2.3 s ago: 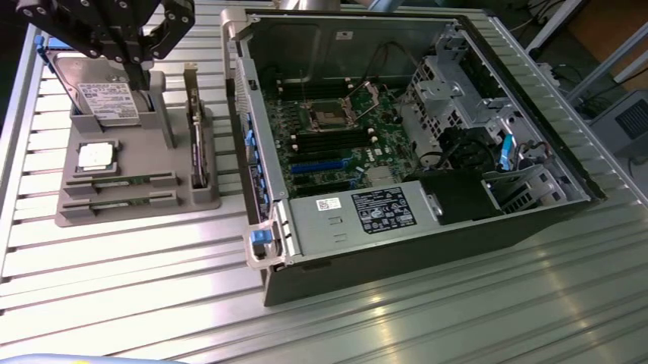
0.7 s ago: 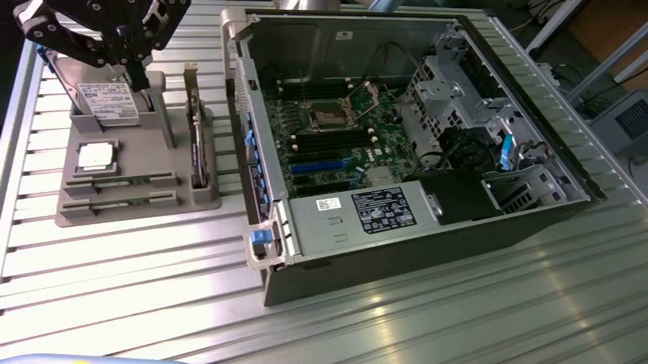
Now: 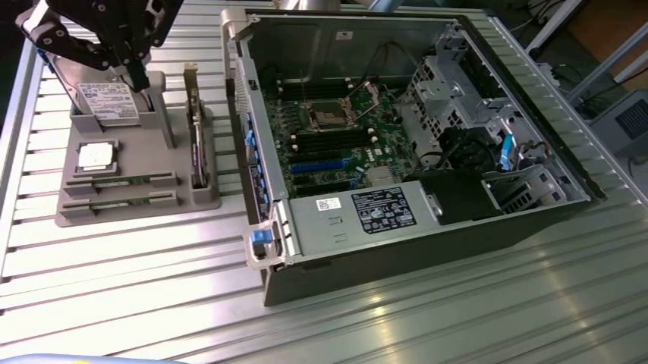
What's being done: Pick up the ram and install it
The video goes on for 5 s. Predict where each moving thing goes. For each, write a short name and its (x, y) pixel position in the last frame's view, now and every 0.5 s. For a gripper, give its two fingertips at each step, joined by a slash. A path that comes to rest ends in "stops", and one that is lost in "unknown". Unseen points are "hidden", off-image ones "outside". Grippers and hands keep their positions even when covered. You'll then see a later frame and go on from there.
robot gripper: (136, 91)/(142, 87) (135, 91)/(141, 87) (134, 91)/(140, 87) (133, 91)/(139, 87) (133, 92)/(137, 87) (132, 92)/(136, 87) (132, 93)/(135, 87) (132, 93)/(134, 88) (132, 94)/(133, 88) (132, 95)/(133, 89) (129, 99)/(130, 93)

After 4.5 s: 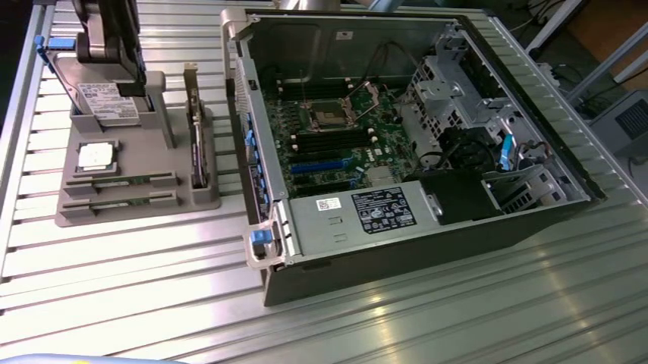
robot gripper: (132, 95)/(133, 89) (129, 99)/(130, 93) (127, 103)/(128, 97) (123, 107)/(124, 101) (117, 111)/(118, 105) (112, 115)/(113, 109) (107, 118)/(108, 112) (98, 122)/(99, 116) (89, 126)/(90, 120) (90, 129)/(91, 123) (91, 132)/(92, 126)

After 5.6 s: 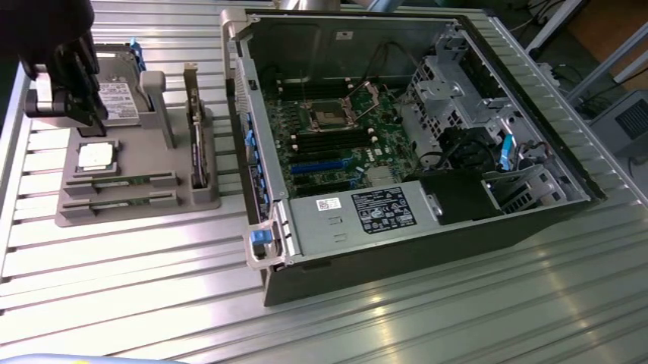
robot gripper: (92, 135)/(93, 129) (95, 141)/(96, 134) (98, 146)/(99, 140) (100, 150)/(101, 144) (102, 155)/(103, 149) (104, 159)/(105, 153) (105, 163)/(106, 157) (107, 167)/(108, 161) (108, 171)/(109, 165) (109, 174)/(110, 167) (110, 177)/(111, 170)

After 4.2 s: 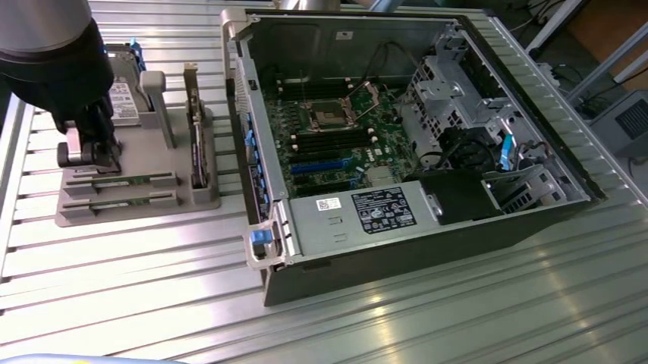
robot gripper: (108, 172)/(109, 166) (110, 175)/(111, 169) (111, 178)/(112, 171) (112, 181)/(113, 174) (113, 184)/(114, 176) (115, 187)/(116, 179) (116, 191)/(117, 181) (117, 194)/(118, 183) (119, 197)/(120, 185) (121, 200)/(122, 187) (123, 202)/(124, 188)

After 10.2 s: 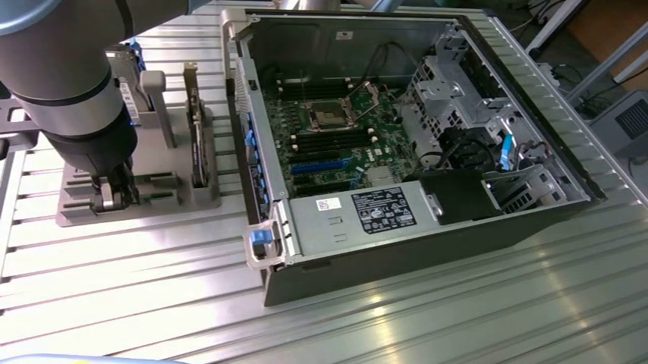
green RAM stick: (120, 203) (119, 201) (117, 198) (114, 195) (112, 191) (110, 187) (107, 183) (103, 178) (99, 174) (94, 168) (90, 161)
robot gripper: (127, 203)/(127, 199) (125, 201)/(125, 196) (123, 198)/(123, 194) (122, 195)/(122, 191) (120, 191)/(120, 187) (118, 187)/(118, 183) (115, 183)/(115, 179) (112, 178)/(112, 174) (109, 174)/(109, 170) (105, 168)/(105, 163) (101, 161)/(101, 157)

